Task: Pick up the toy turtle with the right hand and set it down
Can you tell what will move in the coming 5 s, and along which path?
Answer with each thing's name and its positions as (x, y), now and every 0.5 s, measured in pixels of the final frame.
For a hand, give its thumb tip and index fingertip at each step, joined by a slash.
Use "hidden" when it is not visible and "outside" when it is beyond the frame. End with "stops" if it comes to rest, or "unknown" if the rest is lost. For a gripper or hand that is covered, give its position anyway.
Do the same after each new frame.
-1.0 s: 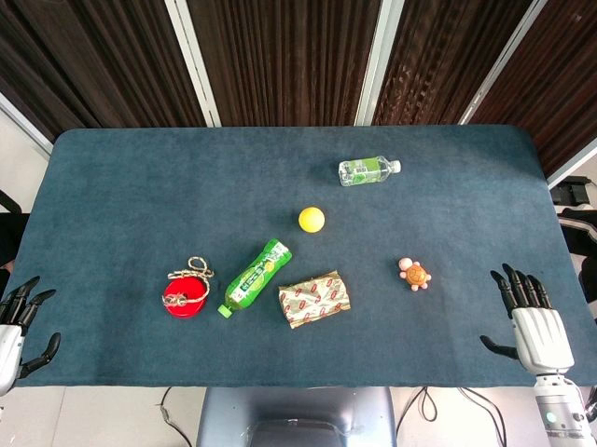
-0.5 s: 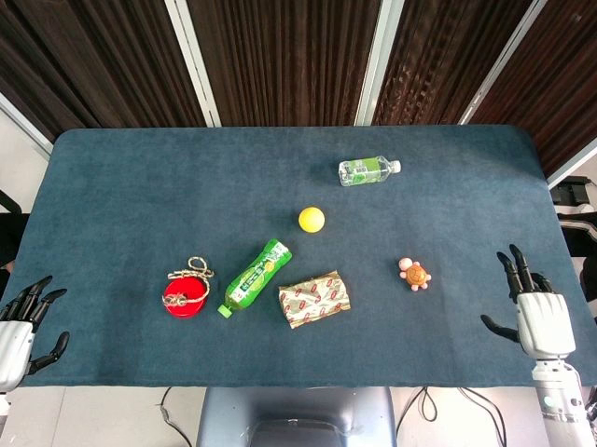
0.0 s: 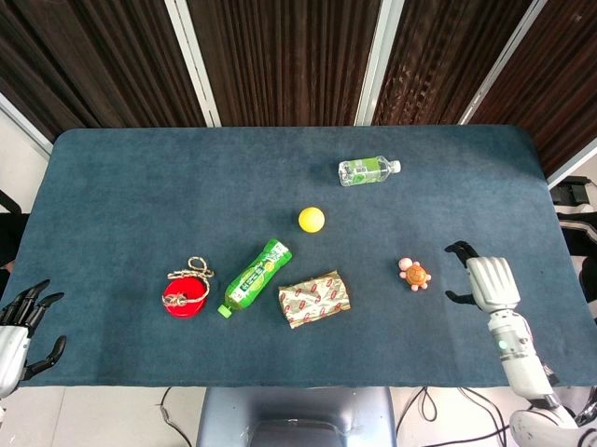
pink toy turtle with orange shell: (414, 274) (414, 274) (414, 273) (422, 278) (423, 279) (422, 285) (426, 287) (427, 286) (426, 284) (426, 282) (423, 277)
right robot hand: (446, 292)/(445, 250) (420, 291)/(417, 253) (411, 290)/(412, 262) (412, 288)/(427, 280) (413, 287)/(430, 282) (414, 296)/(429, 282) (425, 303)/(426, 251) (430, 308)/(427, 259) (428, 304)/(426, 267) (425, 297)/(427, 272) (424, 290)/(425, 269)

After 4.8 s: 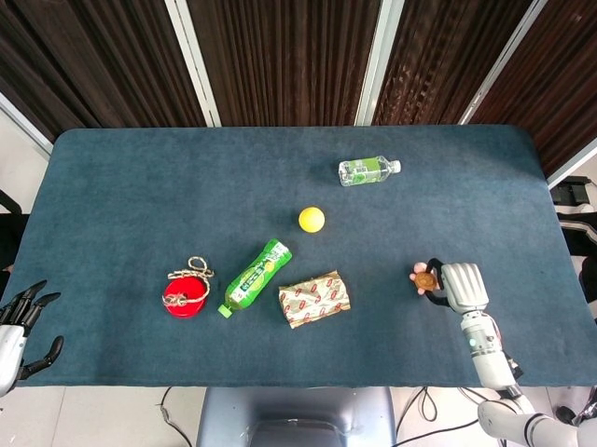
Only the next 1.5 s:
pink toy turtle with orange shell: (424, 278) (420, 274) (418, 285) (411, 292)
right robot hand: (425, 291)/(427, 271) (422, 288)/(423, 267) (424, 302)/(422, 272) (441, 314)/(441, 262)

